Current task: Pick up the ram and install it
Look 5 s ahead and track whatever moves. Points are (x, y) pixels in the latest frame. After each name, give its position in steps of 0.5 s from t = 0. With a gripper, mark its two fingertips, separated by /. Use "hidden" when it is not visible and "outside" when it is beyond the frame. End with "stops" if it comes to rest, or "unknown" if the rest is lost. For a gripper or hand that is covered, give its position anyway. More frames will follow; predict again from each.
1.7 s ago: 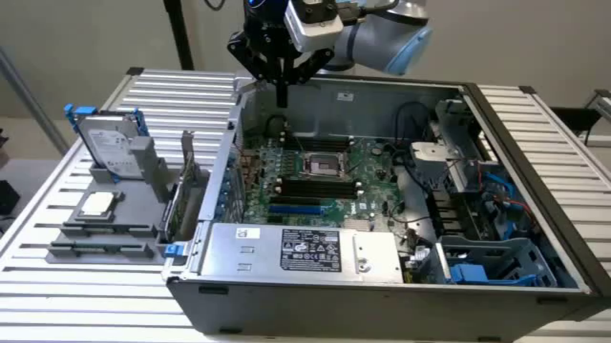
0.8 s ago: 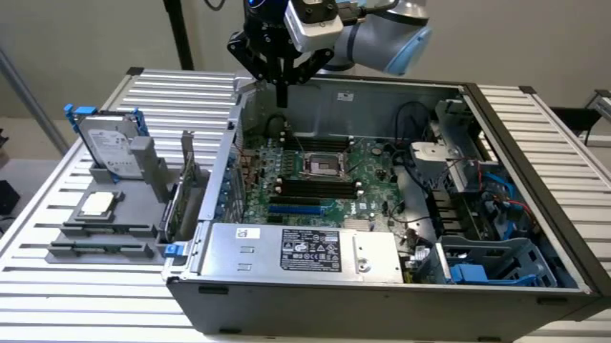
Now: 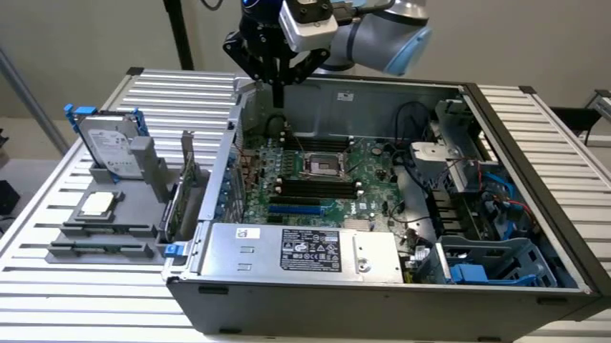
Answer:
gripper: (279, 103)/(279, 103) (264, 104)/(264, 104) (248, 106)/(247, 106) (231, 108)/(231, 108) (215, 110)/(214, 110) (199, 112)/(199, 112) (184, 114)/(184, 114) (169, 116)/(169, 116) (154, 118)/(154, 118) (140, 120)/(140, 120) (129, 123)/(128, 123)

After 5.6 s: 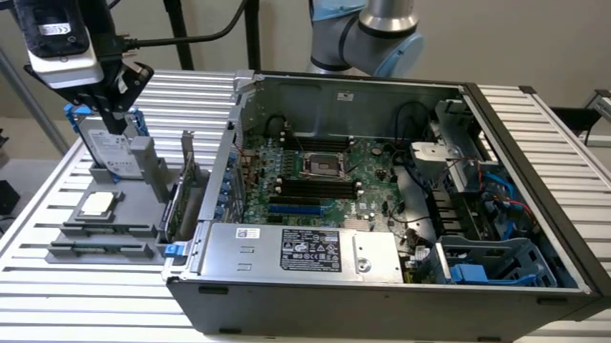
gripper: (120, 129)/(120, 129) (113, 134)/(113, 134) (104, 139)/(104, 139) (95, 144)/(94, 144) (89, 148)/(88, 148) (86, 151)/(86, 151) (85, 154)/(85, 154) (83, 156)/(82, 156) (71, 158)/(71, 157) (63, 159)/(63, 159) (63, 160)/(62, 160)

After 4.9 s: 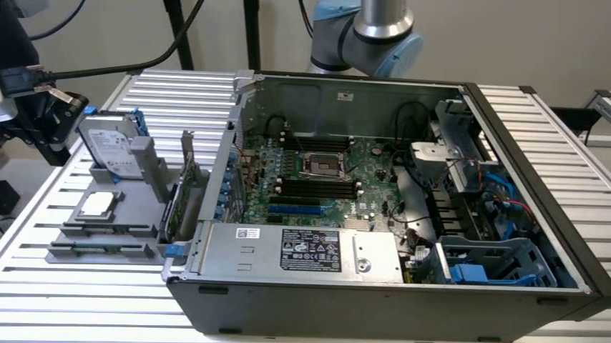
gripper: (63, 160)/(62, 160) (63, 160)/(62, 160) (63, 160)/(62, 160) (62, 160)/(62, 160) (63, 162)/(62, 162) (63, 163)/(63, 163) (64, 166)/(64, 166) (66, 168)/(65, 168) stops

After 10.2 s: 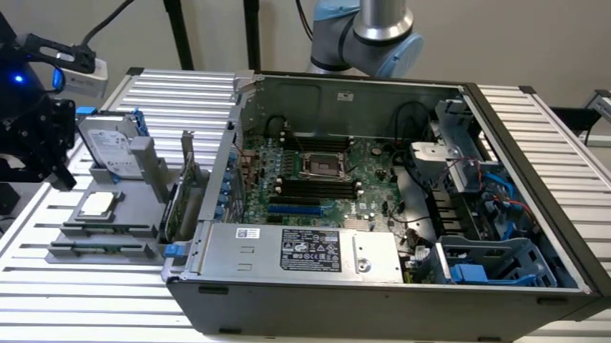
gripper: (67, 184)/(67, 184) (69, 189)/(69, 189) (72, 193)/(72, 194) (78, 194)/(72, 203) (82, 197)/(74, 210) (84, 203)/(76, 216) (86, 208)/(78, 221) (89, 212)/(81, 226) (92, 215)/(82, 233) (94, 220)/(85, 238) (96, 224)/(87, 242)

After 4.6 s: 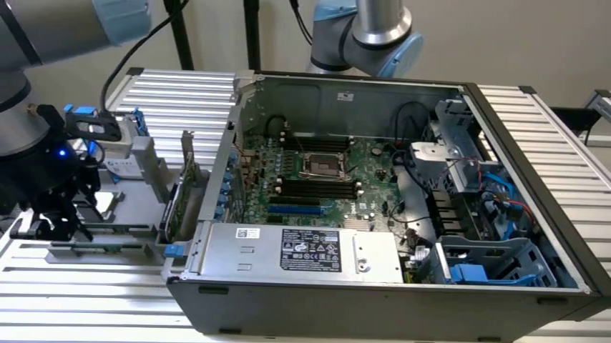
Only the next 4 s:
gripper: (94, 221)/(85, 239) (97, 224)/(88, 242) (99, 228)/(91, 246) (102, 231)/(93, 249) (104, 234)/(96, 252) (107, 236)/(99, 254) stops

